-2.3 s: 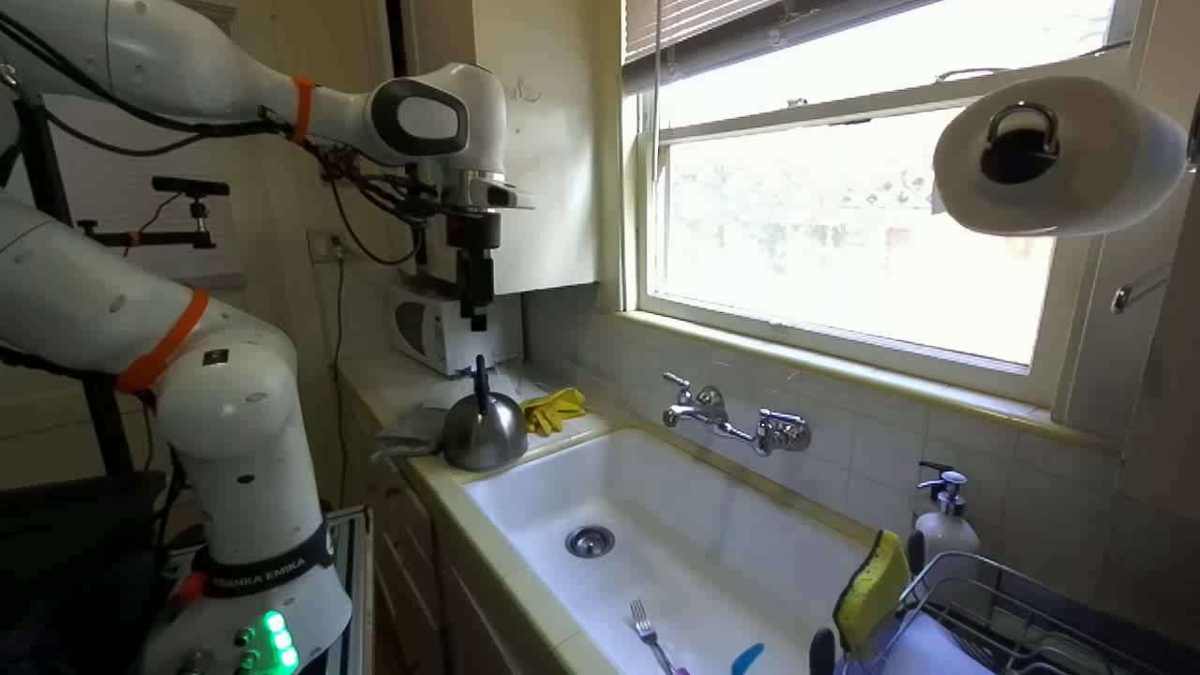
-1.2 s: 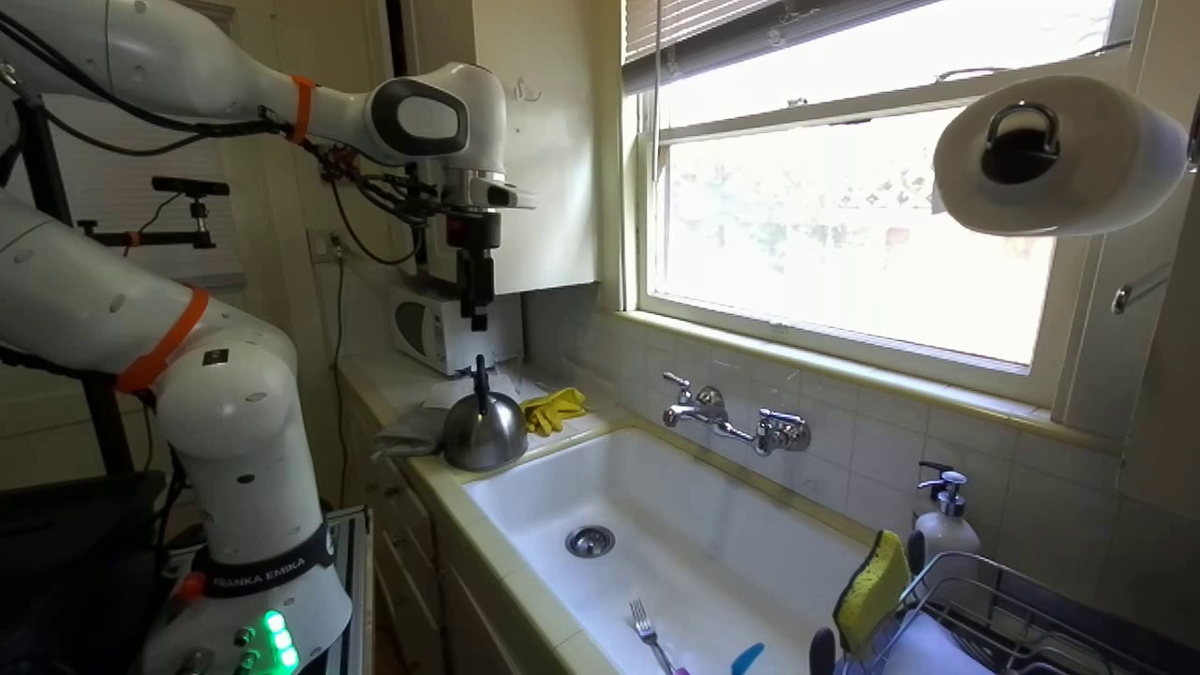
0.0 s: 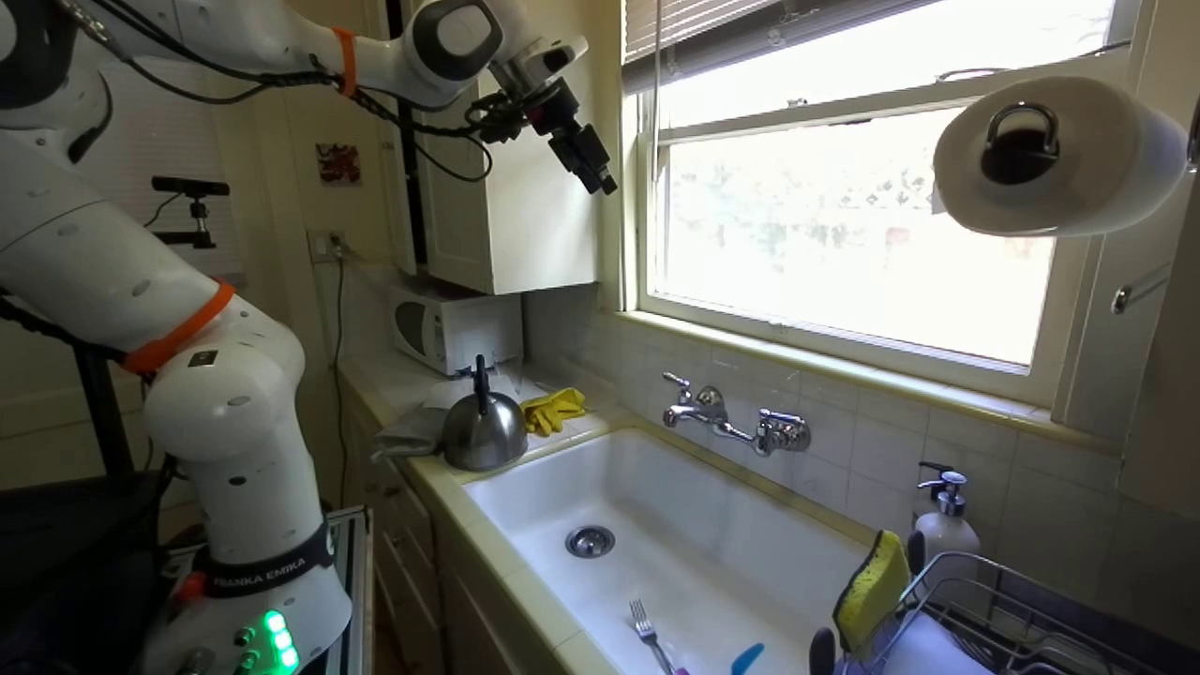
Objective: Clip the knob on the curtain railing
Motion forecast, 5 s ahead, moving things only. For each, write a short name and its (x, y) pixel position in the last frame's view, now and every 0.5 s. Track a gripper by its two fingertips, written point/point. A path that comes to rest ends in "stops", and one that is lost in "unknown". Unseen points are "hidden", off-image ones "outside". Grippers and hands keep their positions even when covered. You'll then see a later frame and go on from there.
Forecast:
gripper: (613, 191)/(597, 191) (648, 131)/(639, 134) (704, 57)/(703, 57) (742, 58)/(741, 58) (756, 51)/(756, 51) (778, 72)/(778, 72) (780, 87)/(780, 87) (790, 93)/(790, 93) (795, 91)/(794, 91) (806, 92)/(806, 92) (807, 91)/(807, 91)

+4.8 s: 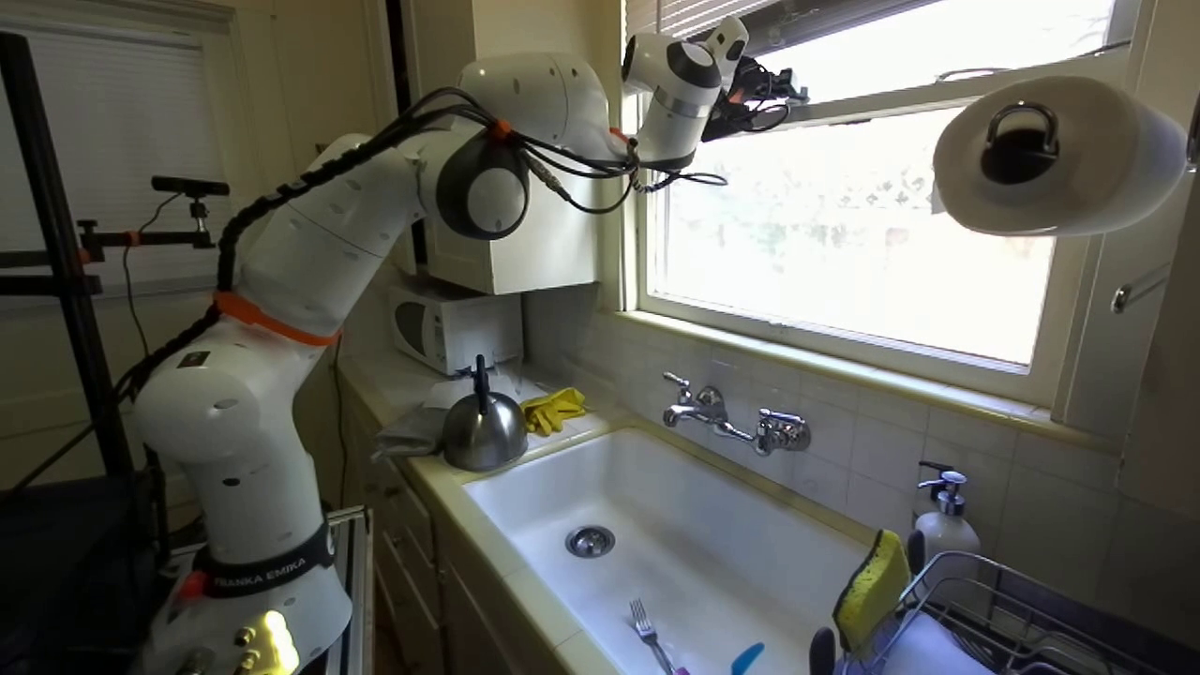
gripper: (807, 92)/(806, 92) (802, 88)/(802, 88) (784, 92)/(783, 92) (777, 163)/(776, 163) (755, 237)/(737, 241) (770, 222)/(740, 254) (798, 170)/(775, 222) (797, 170)/(776, 224) (779, 238)/(767, 291) (768, 272)/(760, 320) (770, 284)/(756, 330)

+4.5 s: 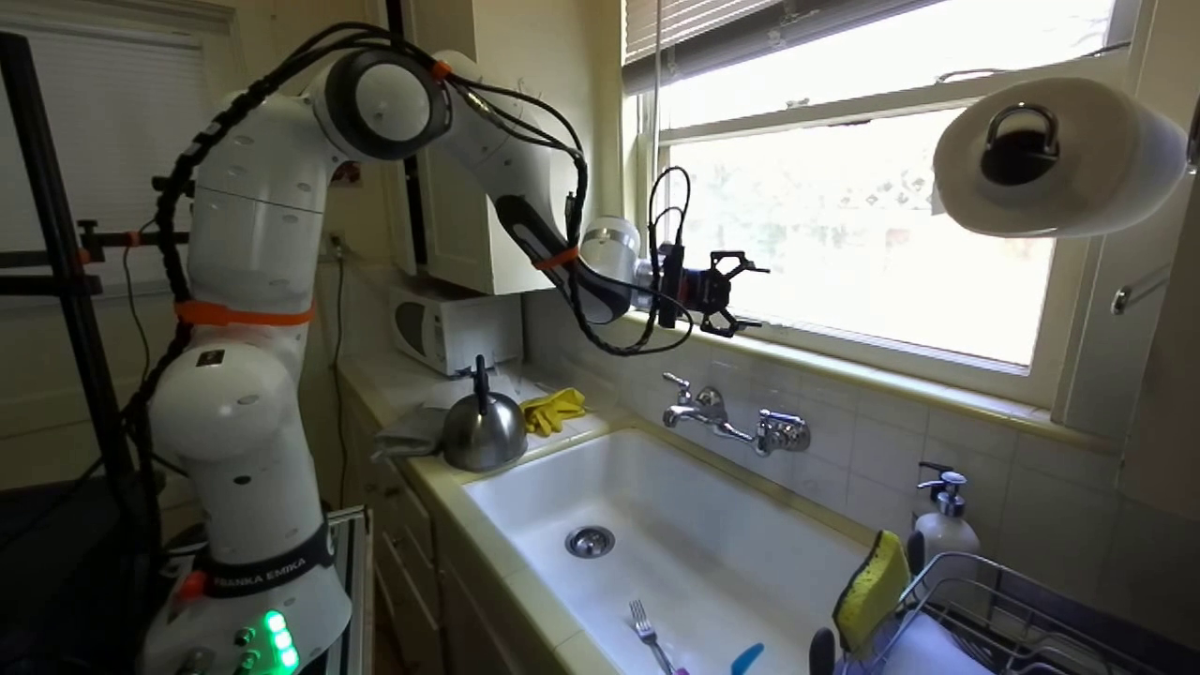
gripper: (768, 269)/(762, 318) (771, 284)/(756, 330) (769, 283)/(760, 329) (754, 280)/(753, 324) (741, 266)/(742, 308) (697, 232)/(699, 271) (688, 242)/(689, 280) (702, 255)/(702, 294) (709, 288)/(708, 327) (733, 293)/(733, 335) (743, 289)/(742, 332)

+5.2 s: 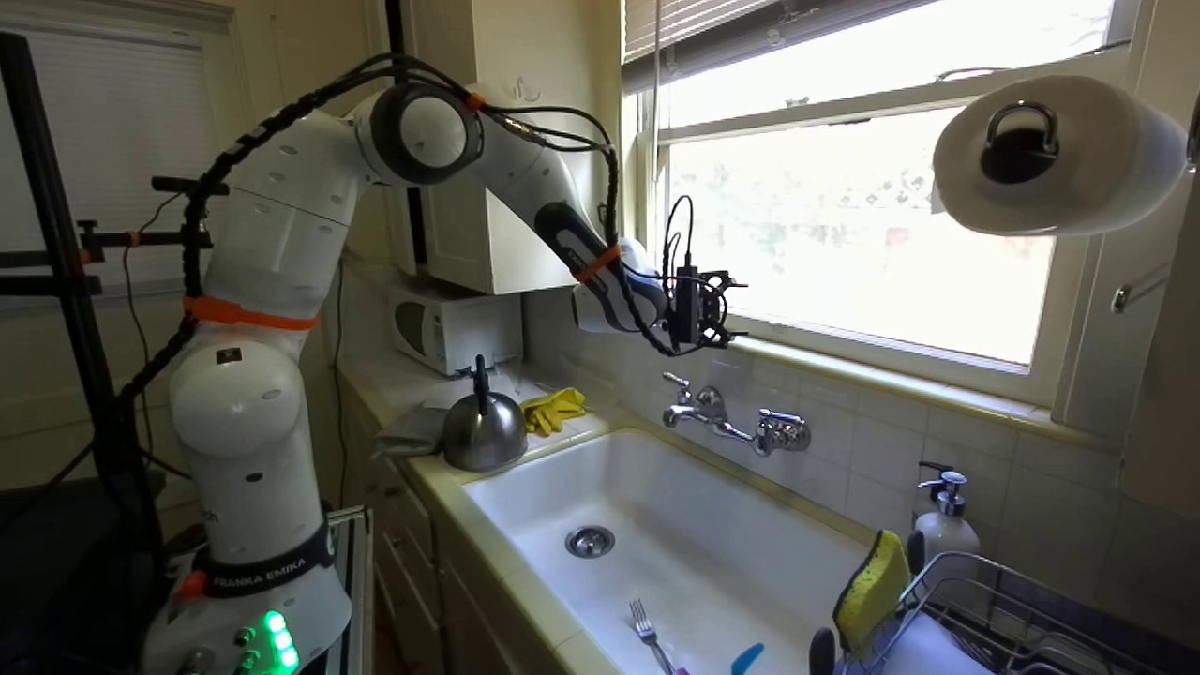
gripper: (745, 286)/(745, 329) (764, 284)/(765, 328) (771, 283)/(769, 325) stops

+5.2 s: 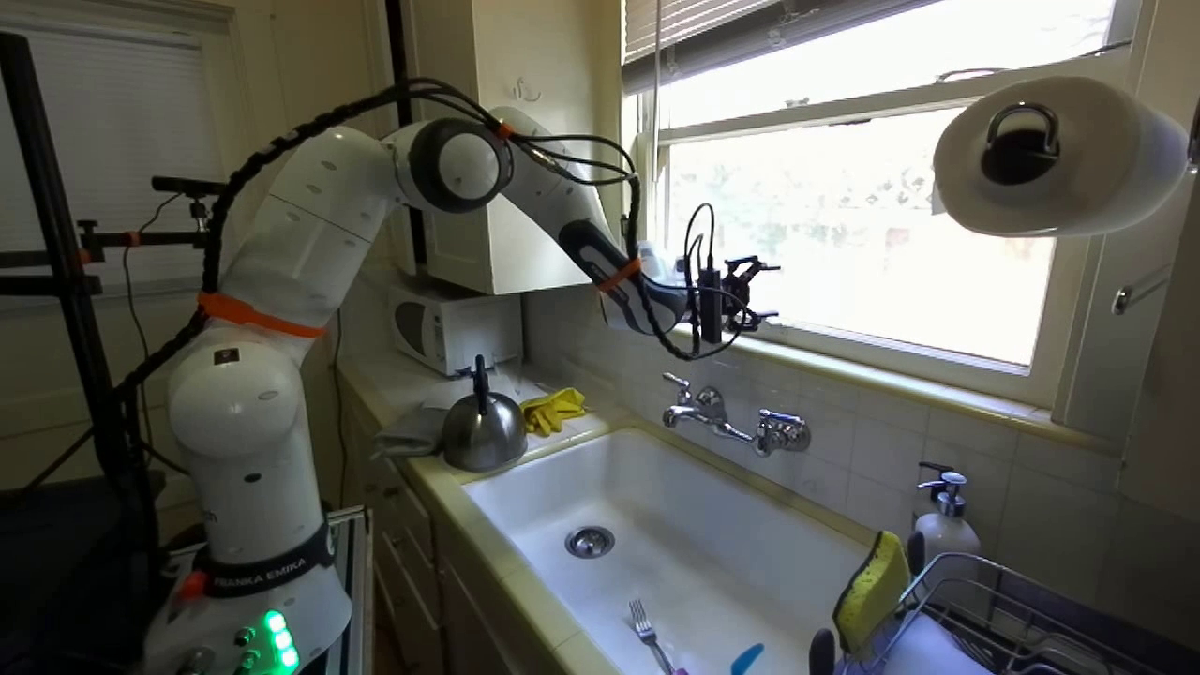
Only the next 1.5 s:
gripper: (777, 267)/(776, 309) (757, 192)/(761, 240) (723, 244)/(718, 291) (709, 255)/(705, 301)

